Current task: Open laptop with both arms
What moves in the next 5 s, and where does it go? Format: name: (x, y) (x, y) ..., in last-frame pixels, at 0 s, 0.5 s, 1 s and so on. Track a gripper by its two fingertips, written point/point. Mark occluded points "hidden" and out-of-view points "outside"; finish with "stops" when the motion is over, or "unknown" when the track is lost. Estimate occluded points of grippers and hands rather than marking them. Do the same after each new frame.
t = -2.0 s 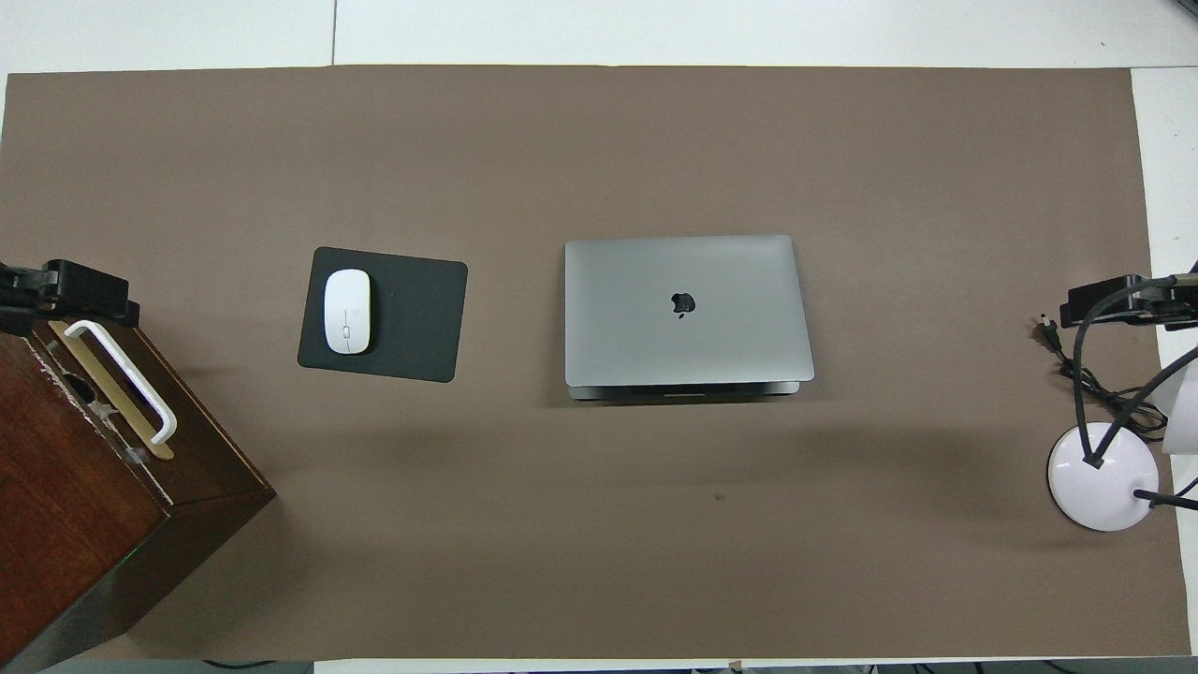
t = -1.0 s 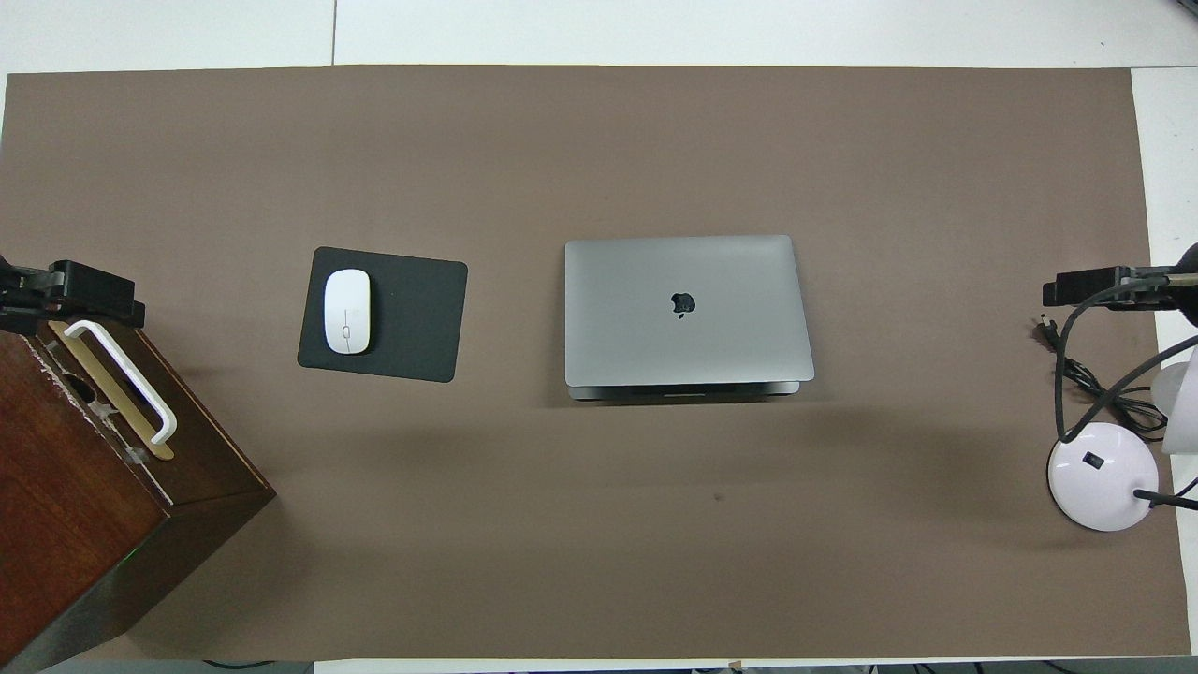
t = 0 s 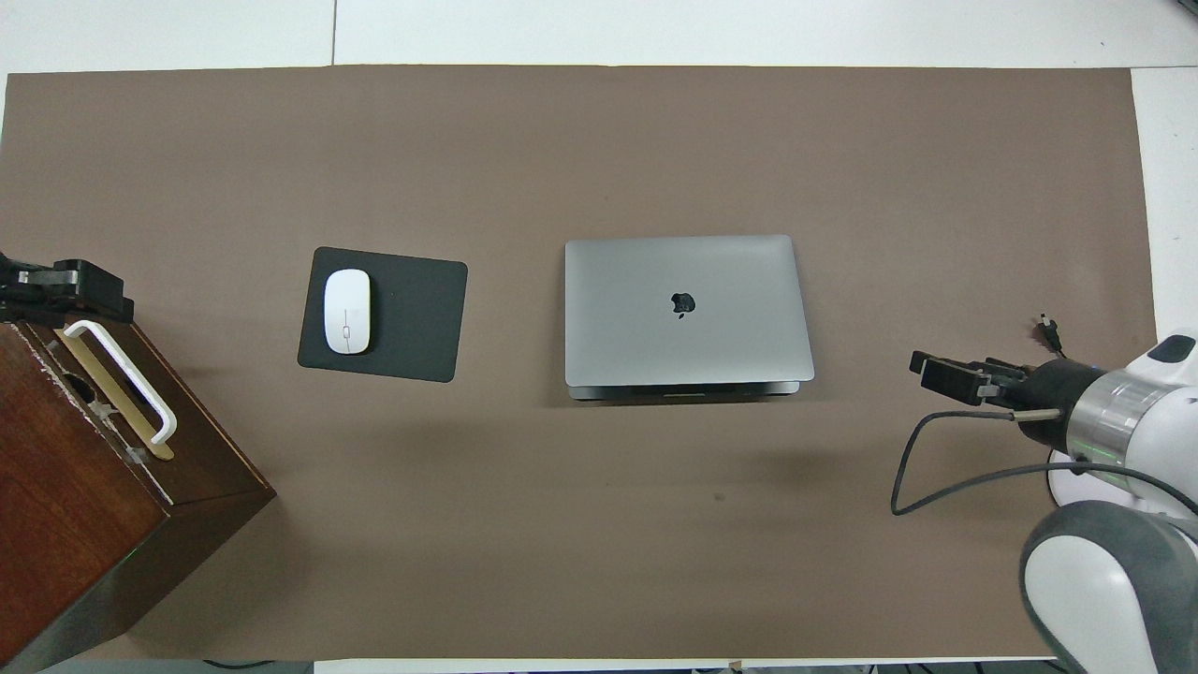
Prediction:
robot's left gripper: (126, 309)/(47, 316) (94, 307)/(93, 307) (154, 286)/(153, 286) (236, 299)/(235, 299) (302, 333)/(302, 333) (363, 360)/(362, 360) (437, 379)/(437, 379) (488, 385)/(488, 385) (524, 394)/(523, 393) (546, 401)/(545, 401) (553, 391)/(552, 390)
robot's right gripper: (983, 364)/(916, 359) (915, 369)/(850, 355) (852, 386)/(795, 358) (794, 391)/(744, 356) (795, 389)/(741, 359) (787, 383)/(733, 354) (772, 389)/(721, 359) (744, 394)/(694, 366) (738, 397)/(687, 370) (723, 408)/(672, 381) (716, 415)/(666, 388)

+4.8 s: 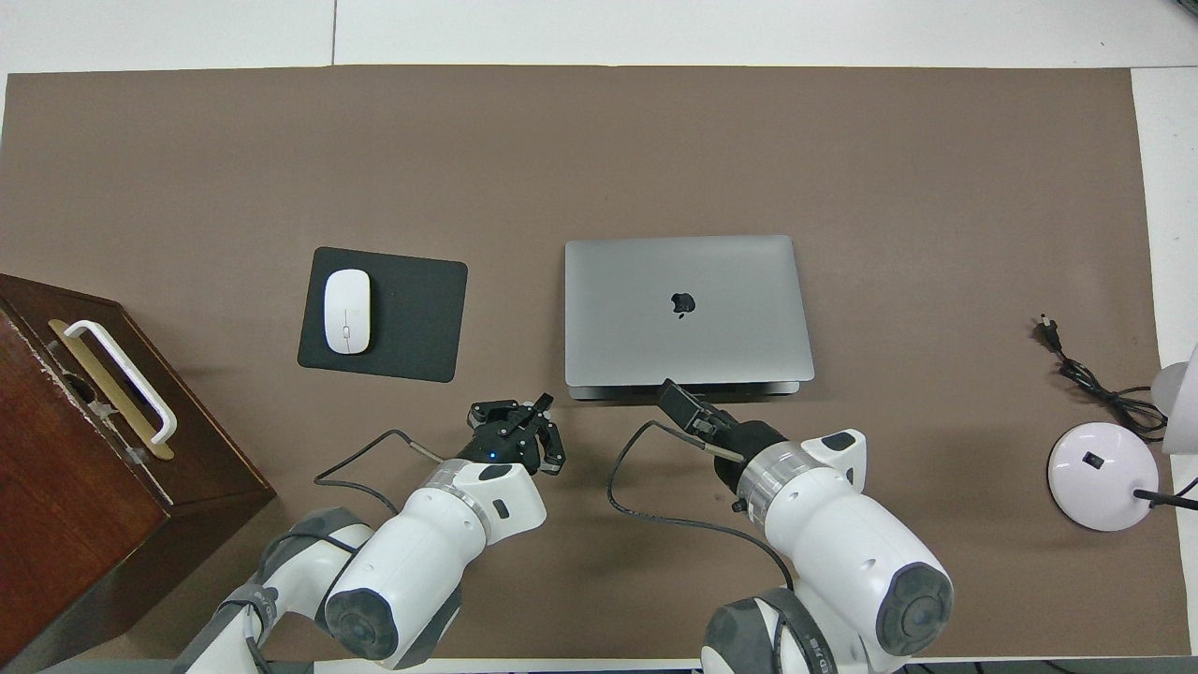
robot's left gripper: (548, 398)/(547, 398) (561, 380)/(561, 380) (573, 371)/(573, 370) stops
robot's right gripper: (717, 415)/(666, 387) (717, 416)/(666, 389) (715, 413)/(665, 385) (715, 412)/(665, 384) (719, 400)/(670, 370) (723, 388)/(675, 357) (716, 384)/(667, 353) (710, 379)/(660, 348) (707, 370)/(656, 338) (706, 355)/(653, 322) (712, 325)/(658, 291)

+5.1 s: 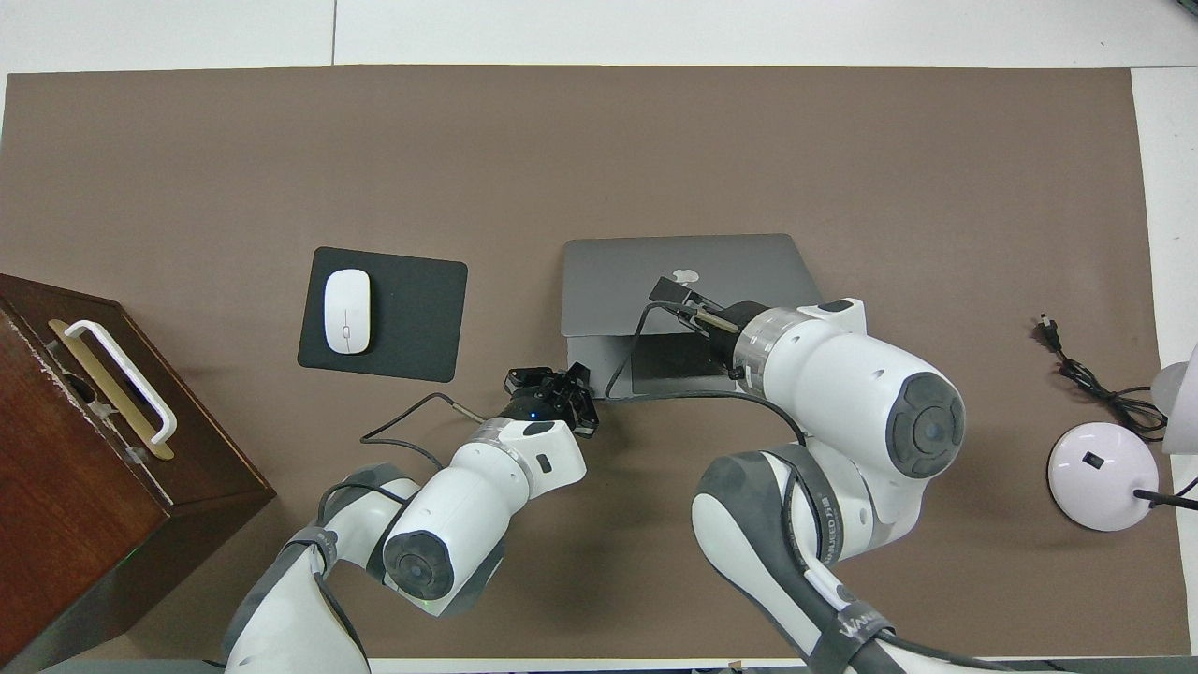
silver laptop: (687, 316) (687, 316) (687, 316) (686, 315) (685, 311) (685, 306) (685, 300) stops
robot's right gripper: (713, 321)/(659, 287) (714, 302)/(657, 268) (739, 271)/(678, 237) (753, 255)/(689, 226) (773, 229)/(704, 202) (781, 215)/(710, 192) (795, 200)/(723, 178) (801, 194)/(729, 175) (821, 185)/(747, 167) (827, 181)/(753, 164) (880, 222)/(800, 213)

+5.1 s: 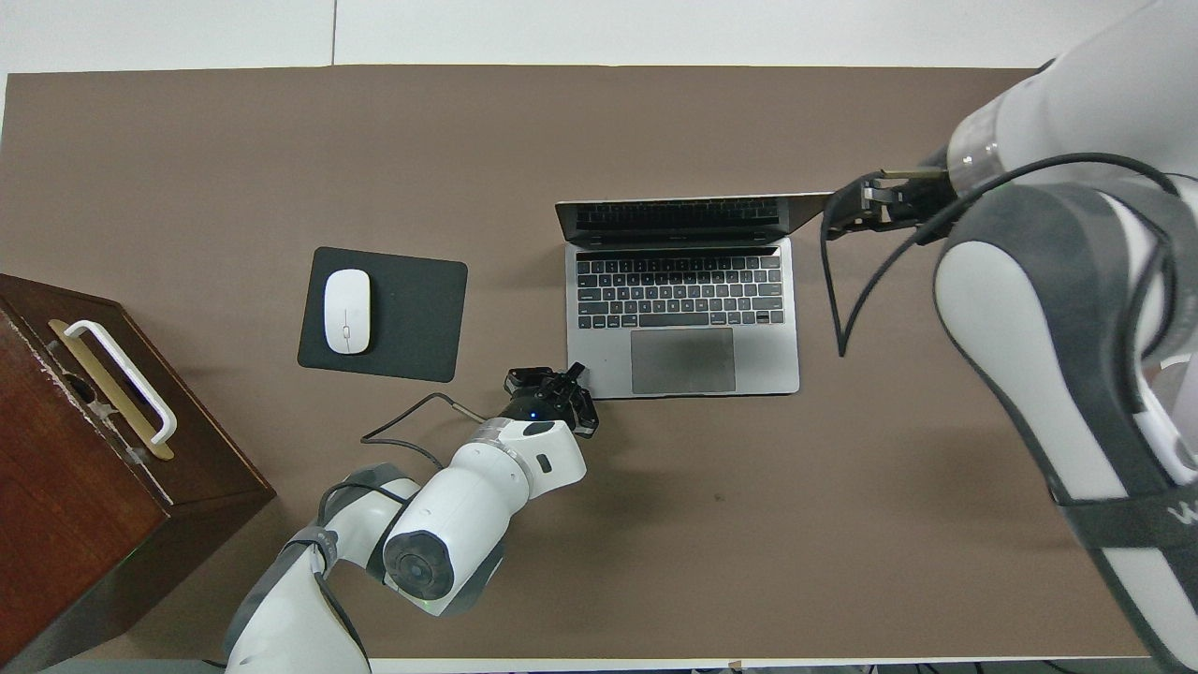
robot's left gripper: (581, 365)/(580, 364) (581, 364)/(580, 364) (585, 357)/(584, 357) (588, 345)/(587, 345) (572, 336)/(571, 335) (542, 328)/(542, 328) (480, 309)/(479, 309) (400, 295)/(399, 295) (273, 305)/(273, 305) (132, 329)/(132, 328) (87, 336)/(24, 328)
robot's right gripper: (909, 231)/(826, 227) (1124, 262)/(1028, 277) (1150, 257)/(1052, 275) (1147, 257)/(1050, 274) (1142, 262)/(1044, 273) (1139, 268)/(1040, 275) (1137, 268)/(1039, 276) (1131, 276)/(1033, 283) (1125, 279)/(1028, 286) stops

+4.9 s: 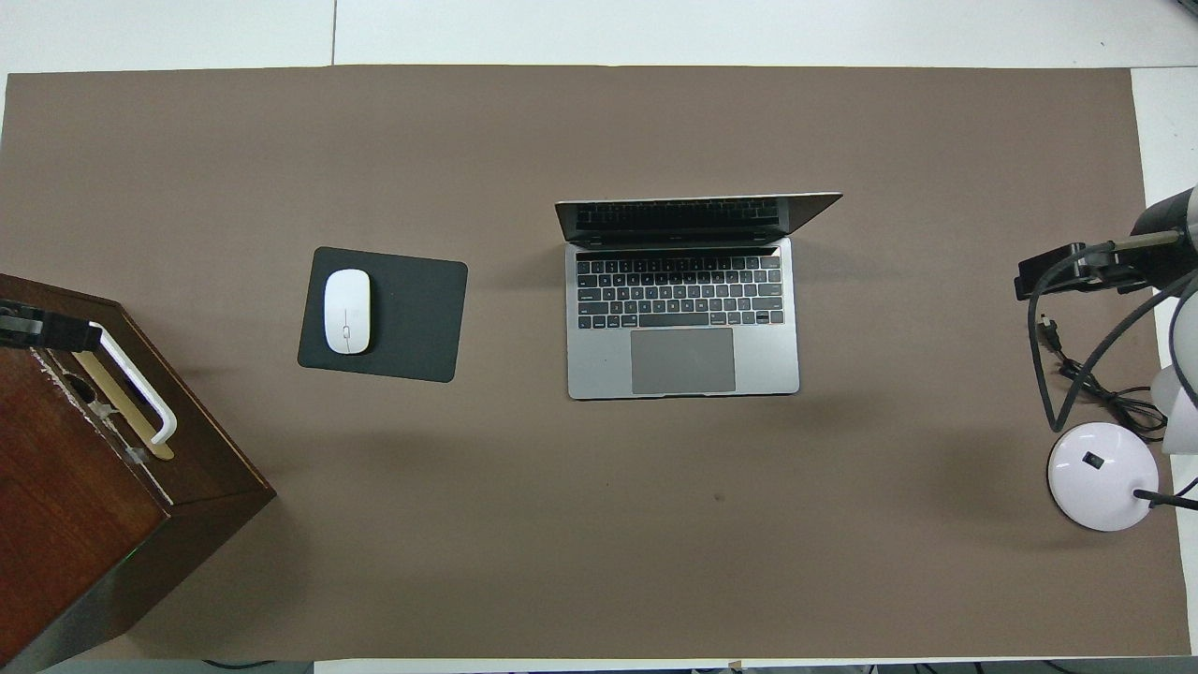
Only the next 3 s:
robot's left gripper: (88, 336)/(44, 330) (85, 326)/outside (59, 297)/outside (98, 281)/outside (121, 287)/(24, 293) stops

